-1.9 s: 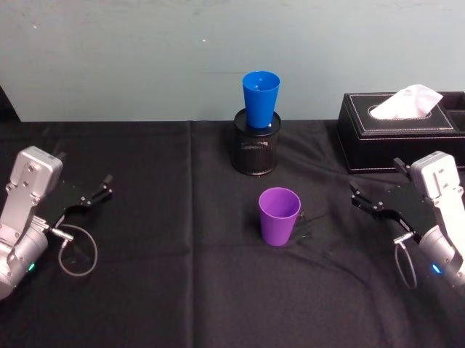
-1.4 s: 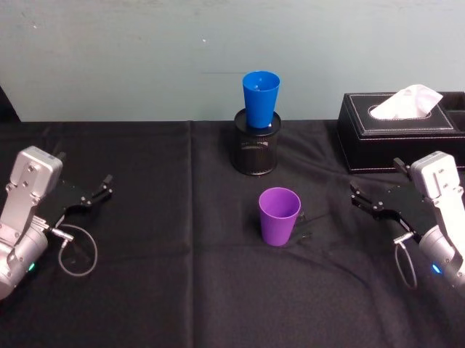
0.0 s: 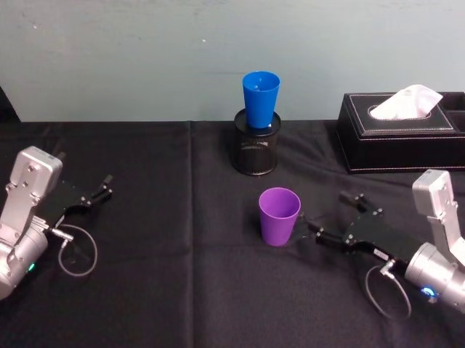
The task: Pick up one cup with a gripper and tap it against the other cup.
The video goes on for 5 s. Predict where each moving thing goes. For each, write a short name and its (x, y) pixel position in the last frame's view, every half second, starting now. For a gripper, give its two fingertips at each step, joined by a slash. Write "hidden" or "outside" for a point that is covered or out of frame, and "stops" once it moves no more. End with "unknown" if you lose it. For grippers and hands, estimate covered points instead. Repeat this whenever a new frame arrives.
purple cup: (279, 215) (279, 215) (277, 213) (276, 207) (279, 192) (282, 178) (284, 172) (287, 166) (288, 162) stops
robot's right gripper: (310, 224)/(340, 197) (279, 231)/(306, 201) (259, 217)/(287, 190) (253, 210)/(280, 187) (252, 203)/(274, 183) (263, 163)/(288, 144) (266, 154)/(292, 136) stops

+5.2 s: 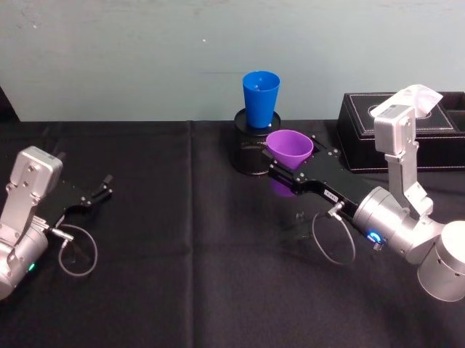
purple cup: (288, 162) (288, 162) (288, 162) (279, 143) (267, 132) (265, 124) (267, 119) stops
robot's right gripper: (265, 154)/(292, 136) (265, 154)/(292, 136) (265, 154)/(292, 136) (256, 131)/(283, 113) (242, 124)/(268, 108) (245, 114)/(271, 101) (248, 109)/(274, 98) (246, 105)/(272, 94) stops

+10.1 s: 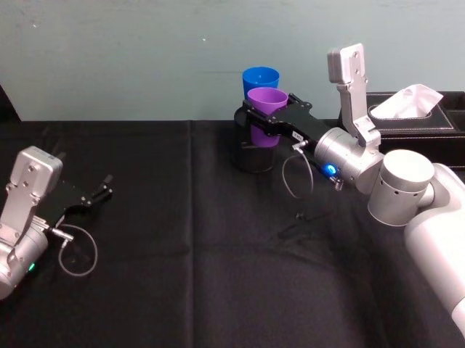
purple cup: (267, 116) (267, 116) (267, 116) (267, 121) (272, 144) (276, 168) (280, 190) (283, 206) (286, 212) stops
robot's right gripper: (246, 105)/(272, 94) (246, 105)/(272, 94) (246, 105)/(272, 94) (246, 105)/(272, 95) (249, 135)/(275, 122) (254, 151)/(280, 137) (259, 183)/(286, 168) (262, 199)/(288, 183) (257, 198)/(292, 177) (266, 171)/(305, 152) (317, 157)/(359, 144)

